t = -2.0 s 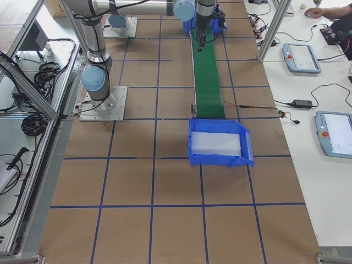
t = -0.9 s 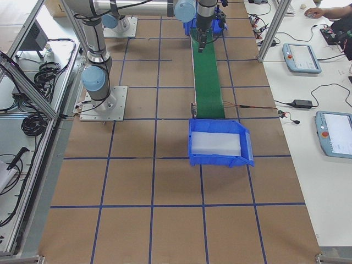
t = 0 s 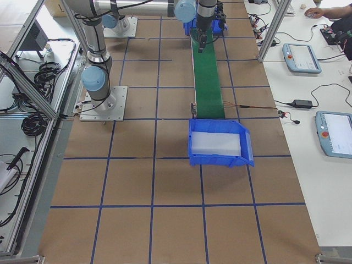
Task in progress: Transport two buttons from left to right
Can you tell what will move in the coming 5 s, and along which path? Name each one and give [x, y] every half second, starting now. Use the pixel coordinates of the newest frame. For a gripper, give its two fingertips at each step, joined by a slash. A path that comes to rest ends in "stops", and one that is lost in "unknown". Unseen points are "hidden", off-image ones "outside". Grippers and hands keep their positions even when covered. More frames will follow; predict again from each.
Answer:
yellow push button: hidden hidden hidden hidden hidden [204, 38] [204, 39] [204, 40] [203, 42] [204, 44] [204, 45]
black two-finger gripper: [202, 45]/[200, 52] [203, 46]/[201, 53] [204, 46]/[202, 55] [203, 51]/[206, 58] [200, 57]/[213, 62] [199, 60]/[217, 64] [199, 59]/[217, 63] [199, 58]/[217, 62] [198, 53]/[215, 59] [199, 45]/[209, 52] [203, 43]/[206, 51]

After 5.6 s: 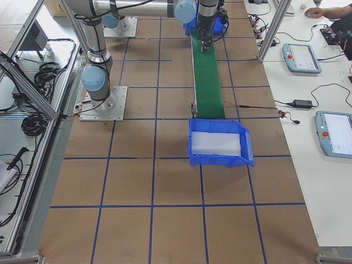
yellow push button: [204, 47] [204, 48] [204, 49] [205, 50] [205, 51] [205, 53] [205, 54] hidden hidden hidden hidden
black two-finger gripper: [203, 43]/[206, 50] [204, 44]/[206, 51] [204, 44]/[206, 51] [205, 45]/[206, 52] [204, 50]/[211, 57] [204, 56]/[215, 63] [204, 63]/[220, 68] [204, 69]/[221, 74] [204, 76]/[221, 79] [204, 82]/[221, 83] [203, 83]/[220, 83]

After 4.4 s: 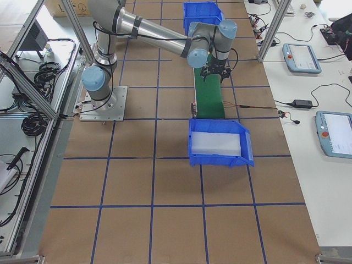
yellow push button: hidden hidden [206, 61] [206, 62] [206, 64] [206, 65] [206, 67] [206, 68] [207, 70] [207, 71] [207, 73]

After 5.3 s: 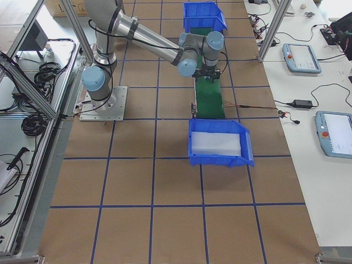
yellow push button: [207, 74] [208, 75] [208, 77] [208, 78] [208, 79] [209, 79] [209, 80] [217, 87] [227, 99] [229, 126] [225, 135]
black two-finger gripper: [197, 81]/[213, 82] [197, 81]/[213, 82] [198, 80]/[213, 81] [198, 79]/[213, 79] [198, 79]/[213, 79] [200, 78]/[214, 79] [203, 78]/[214, 79] [211, 86]/[222, 86] [221, 98]/[232, 98] [222, 124]/[235, 124] [217, 129]/[233, 131]

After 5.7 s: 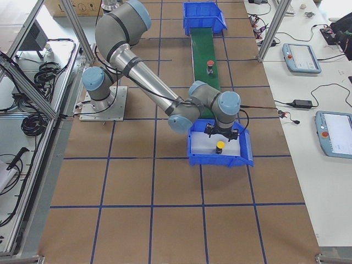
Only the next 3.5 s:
red push button: [210, 67] [210, 69] [211, 71] [211, 72] [211, 73] [211, 75] [211, 77] [211, 78]
black two-finger gripper: [210, 137]/[229, 141] [213, 112]/[233, 113] [213, 97]/[231, 96] [208, 89]/[225, 87] [207, 85]/[224, 83] [207, 82]/[223, 81] stops

